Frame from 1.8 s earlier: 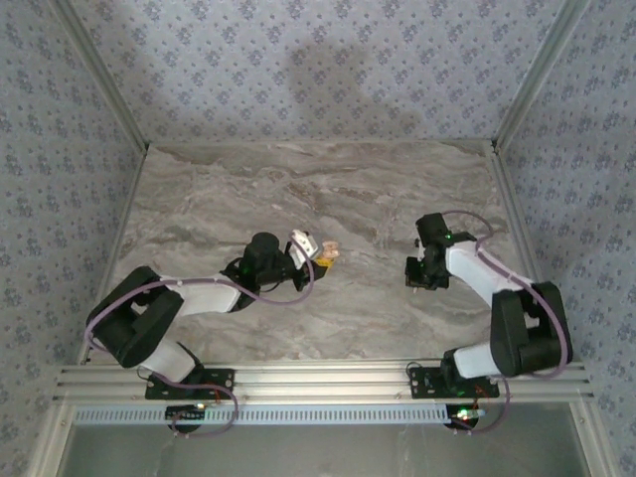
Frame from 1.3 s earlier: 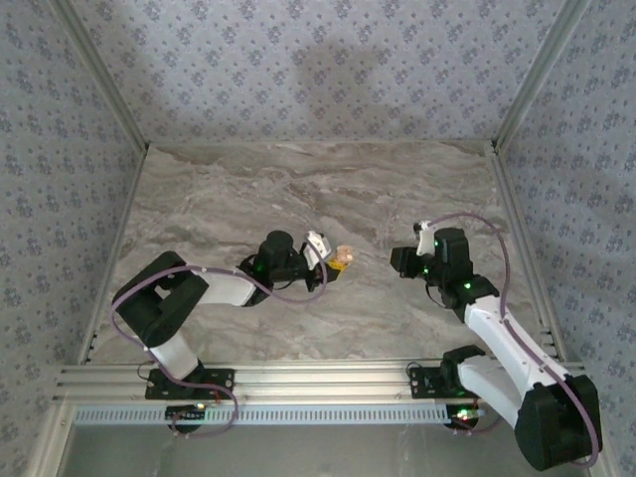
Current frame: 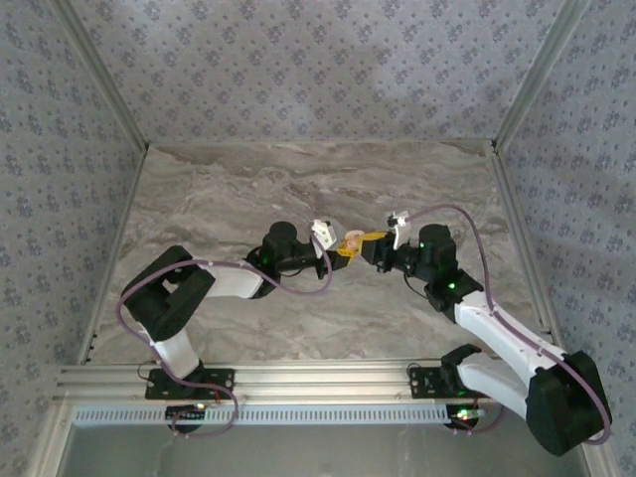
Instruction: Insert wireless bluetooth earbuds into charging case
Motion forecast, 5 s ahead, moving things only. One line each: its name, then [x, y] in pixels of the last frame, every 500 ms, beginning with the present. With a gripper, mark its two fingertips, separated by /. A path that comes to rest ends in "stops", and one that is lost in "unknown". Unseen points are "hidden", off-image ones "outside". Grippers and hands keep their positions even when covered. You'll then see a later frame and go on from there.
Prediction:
pink wireless earbud: [358, 240] [349, 237] [348, 238] [348, 238] [350, 239] [351, 241] [351, 242] [352, 244] [352, 246] [351, 249] [351, 253]
robot's right gripper: [357, 242]/[361, 240] [351, 239]/[355, 236] [349, 241]/[353, 238] [348, 242]/[351, 239] [351, 243]/[355, 239] [354, 246]/[357, 242] [355, 247]/[357, 243] [355, 248]/[357, 243] [352, 248]/[354, 243] [353, 252]/[355, 246] [352, 255]/[354, 249]

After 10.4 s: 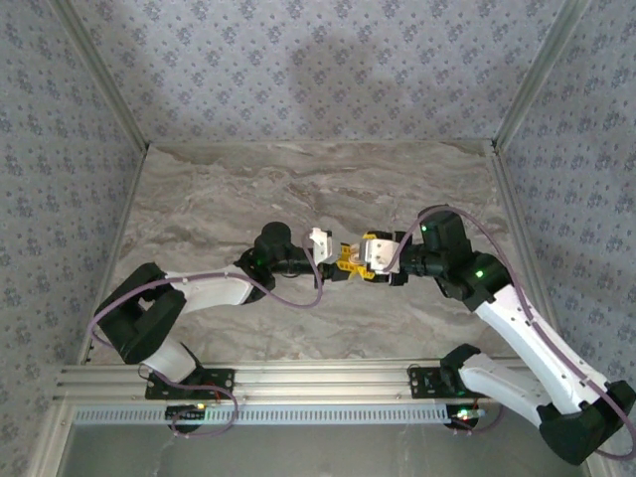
pink earbud charging case: [359, 254] [360, 253] [359, 253] [359, 253] [358, 253] [360, 254] [359, 254] [359, 244] [359, 234] [355, 233] hidden
robot's left gripper: [361, 258]/[361, 265] [360, 258]/[361, 265] [360, 258]/[361, 265] [360, 258]/[361, 265] [360, 258]/[360, 265] [359, 259]/[360, 266] [359, 259]/[359, 266] [358, 254]/[359, 261] [357, 237]/[360, 240] [354, 239]/[360, 239] [350, 256]/[355, 254]
robot's right gripper: [358, 268]/[359, 246] [366, 260]/[370, 241] [367, 263]/[369, 253] [362, 263]/[362, 256] [357, 267]/[357, 262] [365, 272]/[370, 242] [361, 276]/[364, 247] [368, 288]/[371, 264] [375, 257]/[390, 245] [403, 247]/[419, 249] [401, 253]/[415, 257]

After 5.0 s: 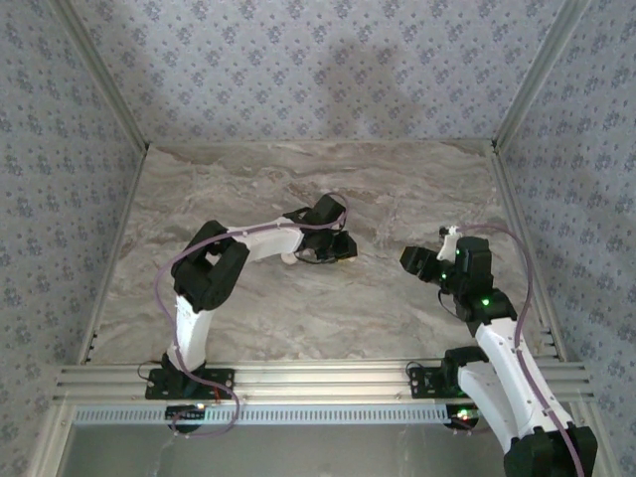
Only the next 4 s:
robot's left gripper: [350, 256]/[355, 254] [342, 264]/[352, 261] [329, 261]/[344, 257] [224, 221]/[252, 211] [172, 250]/[209, 241] [176, 243]/[212, 238] [168, 229]/[202, 223] [176, 231]/[209, 226] [177, 231]/[211, 226]
robot's right gripper: [401, 253]/[415, 257] [400, 254]/[414, 258] [399, 256]/[416, 261] [410, 238]/[440, 246] [437, 221]/[471, 228] [430, 226]/[463, 229] [420, 230]/[452, 229] stops

